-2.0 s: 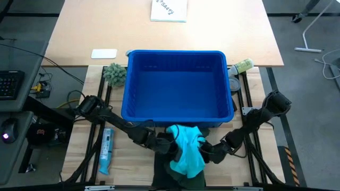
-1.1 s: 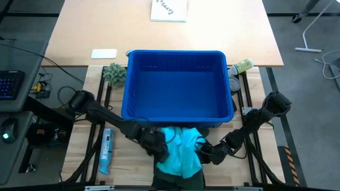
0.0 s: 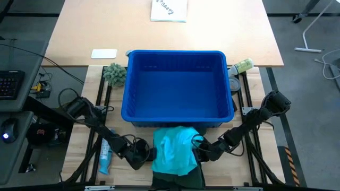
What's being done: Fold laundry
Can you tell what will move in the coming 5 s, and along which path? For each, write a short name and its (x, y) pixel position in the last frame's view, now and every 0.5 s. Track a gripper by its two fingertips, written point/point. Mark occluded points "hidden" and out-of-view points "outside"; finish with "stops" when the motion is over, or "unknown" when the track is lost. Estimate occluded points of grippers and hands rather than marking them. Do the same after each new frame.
turquoise garment: (176, 150) (178, 151) (177, 146) (176, 143) (174, 132) (175, 119) (174, 109) (173, 109) (174, 131) (174, 142) (173, 114)
dark green garment: (180, 159) (181, 159) (182, 157) (180, 154) (179, 147) (178, 135) (176, 123) (175, 123) (178, 146) (179, 156) (178, 127)
black garment: (178, 161) (181, 161) (180, 160) (178, 158) (177, 154) (176, 144) (173, 132) (172, 132) (175, 153) (175, 162) (173, 134)
blue plastic bin: (177, 89) (177, 89) (177, 89) (177, 88) (178, 88) (178, 84) (178, 78) (178, 78) (177, 87) stops
robot's left gripper: (152, 160)/(158, 158) (161, 159)/(166, 157) (169, 153)/(169, 153) (170, 147)/(170, 147) (171, 138)/(171, 138) (173, 123)/(173, 123) (168, 98)/(168, 98) (170, 115)/(170, 115) (172, 136)/(172, 136) (174, 152)/(174, 152) (174, 143)/(174, 143)
robot's right gripper: (191, 161)/(191, 161) (191, 162)/(191, 162) (188, 160)/(188, 160) (183, 158)/(183, 158) (180, 146)/(180, 146) (178, 130)/(178, 130) (175, 105)/(175, 105) (175, 120)/(175, 120) (178, 143)/(178, 143) (179, 157)/(179, 157) (175, 154)/(175, 153)

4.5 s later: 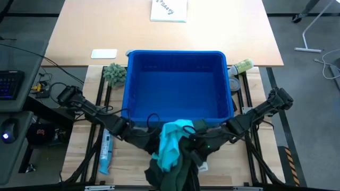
turquoise garment: (174, 142) (173, 114) (172, 86) (173, 71) (176, 75) (180, 79) (179, 82) (178, 82) (178, 82) (178, 84) (178, 87)
dark green garment: (179, 156) (178, 127) (177, 98) (177, 82) (179, 85) (181, 87) (179, 89) (177, 90) (177, 90) (177, 91) (177, 95)
black garment: (175, 162) (173, 134) (171, 106) (171, 90) (175, 91) (179, 91) (177, 93) (175, 94) (175, 94) (175, 95) (175, 99)
robot's left gripper: (174, 152)/(174, 152) (174, 143)/(174, 143) (169, 101)/(169, 101) (170, 70)/(170, 70) (172, 74)/(172, 74) (166, 87)/(166, 87) (154, 87)/(156, 90) (145, 77)/(149, 81) (145, 40)/(145, 41) (147, 46)/(147, 46) (148, 57)/(148, 57)
robot's right gripper: (179, 157)/(179, 157) (175, 154)/(175, 153) (172, 109)/(172, 109) (176, 78)/(176, 78) (185, 79)/(185, 79) (193, 85)/(193, 85) (197, 85)/(199, 85) (203, 77)/(205, 76) (209, 46)/(209, 46) (203, 45)/(203, 45) (200, 57)/(200, 57)

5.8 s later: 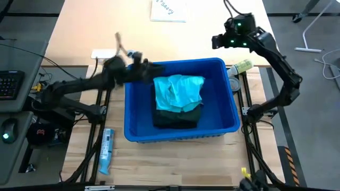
robot's left gripper: (166, 65)/(166, 65) (148, 84)/(148, 84) (136, 98)/(136, 98) (132, 99)/(132, 99) (131, 109)/(131, 109) (135, 116)/(135, 116) (135, 116)/(135, 116) (135, 116)/(135, 116) (134, 116)/(134, 116) (136, 114)/(136, 114) (131, 108)/(131, 108)
robot's right gripper: (211, 41)/(211, 41) (214, 42)/(214, 42) (221, 37)/(221, 37) (218, 43)/(218, 43) (225, 40)/(225, 40) (226, 65)/(226, 65) (221, 85)/(221, 85) (211, 99)/(211, 99) (211, 91)/(211, 91) (219, 83)/(219, 83) (228, 82)/(228, 82)

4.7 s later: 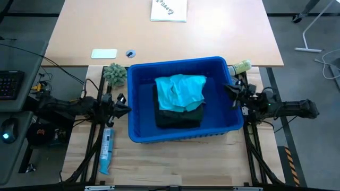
robot's left gripper: (132, 110)/(132, 110) (133, 107)/(133, 107) (133, 104)/(133, 104) (133, 104)/(133, 104) (133, 104)/(133, 104) (133, 104)/(133, 104) (135, 106)/(135, 106) (127, 96)/(127, 96) stops
robot's right gripper: (222, 84)/(222, 84) (233, 80)/(233, 80) (222, 87)/(222, 87) (231, 81)/(231, 81) (222, 89)/(222, 89) (220, 104)/(220, 104) stops

